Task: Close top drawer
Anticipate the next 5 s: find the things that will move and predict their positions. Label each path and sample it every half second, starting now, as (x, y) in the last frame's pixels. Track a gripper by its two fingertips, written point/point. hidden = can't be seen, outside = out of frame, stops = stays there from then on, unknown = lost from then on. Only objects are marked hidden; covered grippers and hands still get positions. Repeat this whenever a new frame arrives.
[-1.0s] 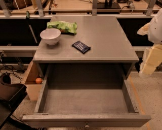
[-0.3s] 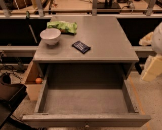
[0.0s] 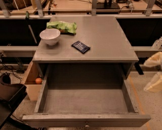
gray wooden drawer: (87, 95) (87, 95) (87, 95) (87, 95) (87, 95) (87, 95) (87, 94) (86, 88) (86, 83) (86, 82) (86, 77)
robot gripper: (145, 64)/(145, 90) (151, 105)/(151, 111) (149, 127)/(150, 129) (146, 128)/(147, 129) (138, 129)/(140, 129) (120, 128)/(122, 129) (106, 123)/(107, 128) (103, 120)/(103, 125) (100, 116)/(100, 122) (99, 113)/(99, 119) (98, 105)/(98, 110)

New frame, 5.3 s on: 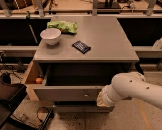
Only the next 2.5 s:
gray wooden drawer: (86, 75) (85, 69) (85, 65) stops
robot gripper: (98, 100)/(97, 105) (99, 91)/(98, 96) (99, 87)/(98, 92) (100, 85)/(100, 90) (101, 83)/(101, 88) (102, 82)/(102, 86)

